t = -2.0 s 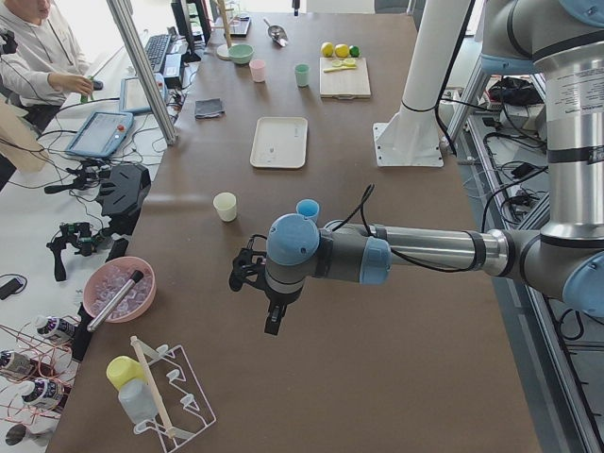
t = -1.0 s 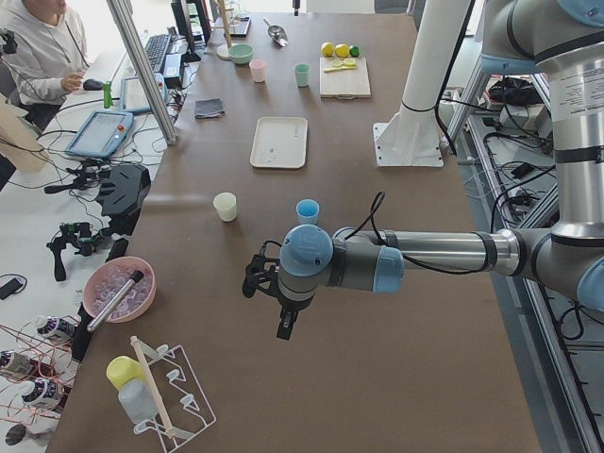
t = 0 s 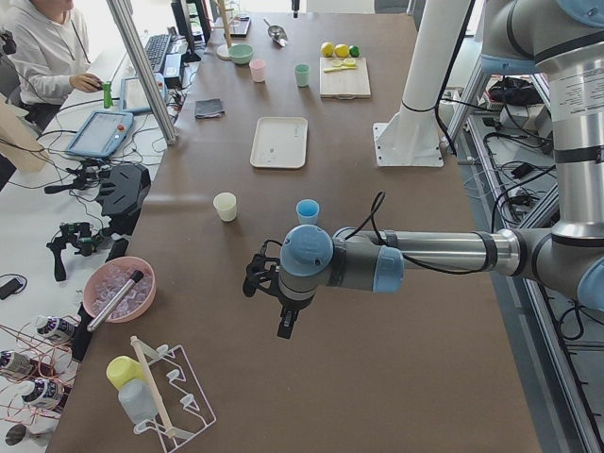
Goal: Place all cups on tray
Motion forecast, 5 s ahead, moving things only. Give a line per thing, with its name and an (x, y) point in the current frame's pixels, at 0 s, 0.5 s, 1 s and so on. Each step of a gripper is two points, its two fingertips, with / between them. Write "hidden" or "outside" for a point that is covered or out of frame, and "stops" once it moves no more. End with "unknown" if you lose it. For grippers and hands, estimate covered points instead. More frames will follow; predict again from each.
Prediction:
green cup: (302, 75) (302, 75) (302, 75) (302, 75) (302, 75) (299, 79) (296, 85) (295, 100) (294, 113) stops
robot's left gripper: (285, 328)/(295, 294) (283, 323)/(294, 288) (283, 323)/(295, 288) (284, 322)/(295, 288) (285, 319)/(294, 284) (282, 291)/(286, 257) (288, 254)/(289, 227) (294, 234)/(295, 209) (300, 229)/(302, 205) (304, 228)/(307, 206) (306, 226)/(308, 213)
robot's right gripper: (296, 19)/(293, 12) (297, 34)/(293, 29) (302, 54)/(299, 49) (304, 68)/(301, 61) (302, 72)/(300, 68) (300, 72)/(300, 72) (296, 81)/(296, 81) (294, 99)/(294, 99) (294, 109)/(294, 109) (285, 100)/(287, 96) (280, 80)/(284, 74)

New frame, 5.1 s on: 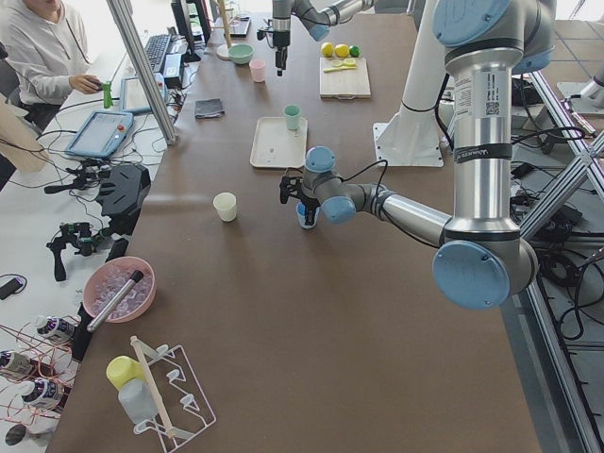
blue cup: (308, 213) (301, 187) (295, 161) (290, 139) stops
pink cup: (258, 70) (258, 70) (258, 70) (258, 70) (258, 70) (258, 70) (258, 70) (257, 76) (260, 89) (268, 109) (269, 113)
robot's left gripper: (307, 224)/(308, 212) (301, 191)/(301, 190) (289, 150)/(289, 150) (289, 145)/(289, 144) (289, 145)/(289, 141) (287, 149)/(289, 133) (280, 149)/(283, 133) (264, 157)/(269, 140) (240, 187)/(249, 168) (217, 213)/(229, 193) (210, 221)/(221, 201)
robot's right gripper: (280, 77)/(283, 71) (279, 70)/(281, 63) (273, 60)/(275, 53) (270, 60)/(273, 52) (261, 62)/(267, 54) (260, 65)/(266, 58) (261, 68)/(266, 61) (263, 67)/(263, 67) (263, 88)/(264, 87) (273, 106)/(274, 105) (273, 109)/(275, 108)

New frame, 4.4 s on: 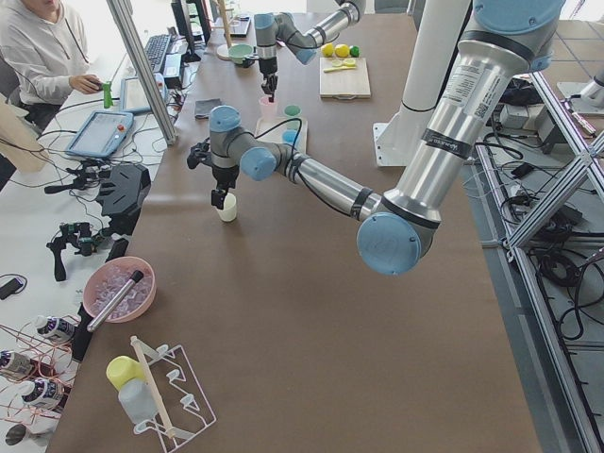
pale yellow cup: (226, 207) (226, 207) (226, 207) (232, 193) (247, 163) (260, 139) hidden hidden hidden (265, 142) (265, 142)
robot's left gripper: (221, 209)/(232, 189) (210, 221)/(221, 201) (218, 220)/(227, 201) (225, 215)/(228, 209) (235, 168)/(236, 168) (261, 144)/(261, 143) (255, 153)/(259, 140) (238, 198)/(248, 179) (226, 260)/(242, 238) (229, 294)/(244, 266) (240, 305)/(252, 275)
robot's right gripper: (272, 103)/(272, 103) (274, 109)/(275, 108) (270, 107)/(275, 102) (266, 102)/(274, 96) (268, 95)/(275, 88) (267, 85)/(273, 79) (266, 79)/(271, 72) (270, 60)/(271, 52) (280, 38)/(279, 30) (289, 27)/(287, 20) (291, 25)/(289, 18)

